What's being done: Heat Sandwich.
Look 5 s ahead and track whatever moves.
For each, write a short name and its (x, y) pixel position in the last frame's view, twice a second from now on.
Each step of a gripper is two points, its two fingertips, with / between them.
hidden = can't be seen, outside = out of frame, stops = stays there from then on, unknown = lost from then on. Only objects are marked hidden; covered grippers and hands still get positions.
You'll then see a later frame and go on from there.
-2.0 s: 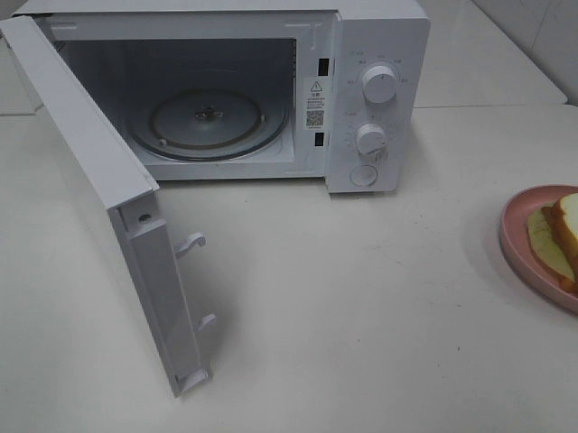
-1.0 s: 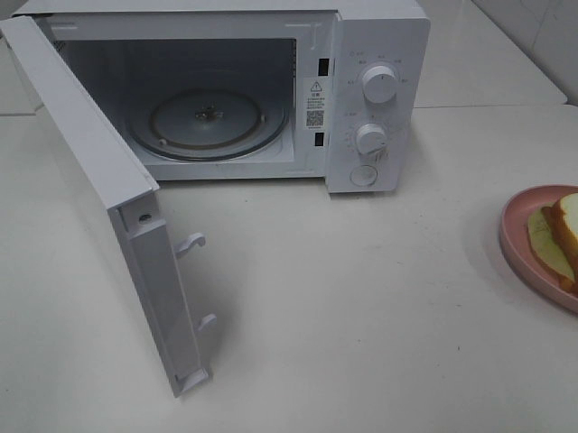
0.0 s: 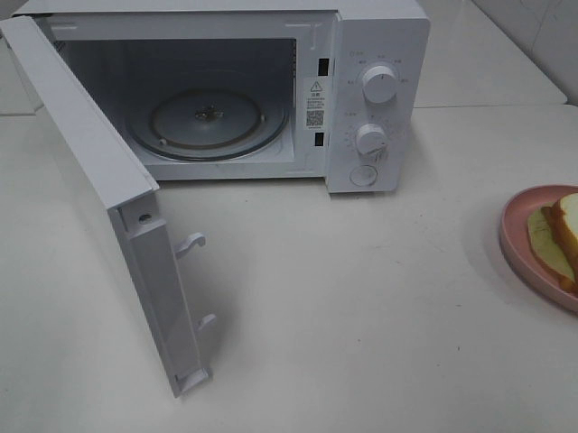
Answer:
white microwave door: (98, 195) (98, 195) (98, 195) (98, 195) (98, 195) (98, 195) (98, 195) (139, 170) (178, 138) (186, 120) (186, 120)
black robot gripper: outside outside outside outside outside (23, 137)/(26, 187) (39, 140)/(41, 191) (89, 128)/(105, 175) (154, 115)/(194, 163) (213, 88)/(285, 127) (264, 79)/(331, 108)

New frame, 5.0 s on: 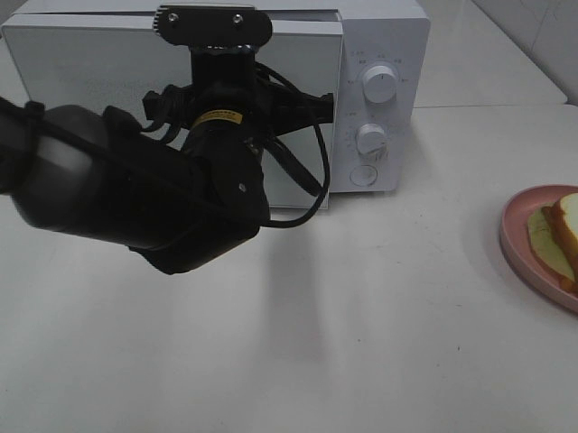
black robot gripper: (264, 79)/(331, 108) (262, 77)/(326, 104) (255, 76)/(318, 100) (243, 73)/(305, 97) (236, 62)/(299, 83) (257, 53)/(323, 77) (337, 79)/(374, 134) (327, 111)/(327, 168) (248, 75)/(206, 87) (106, 15)/(68, 20) outside

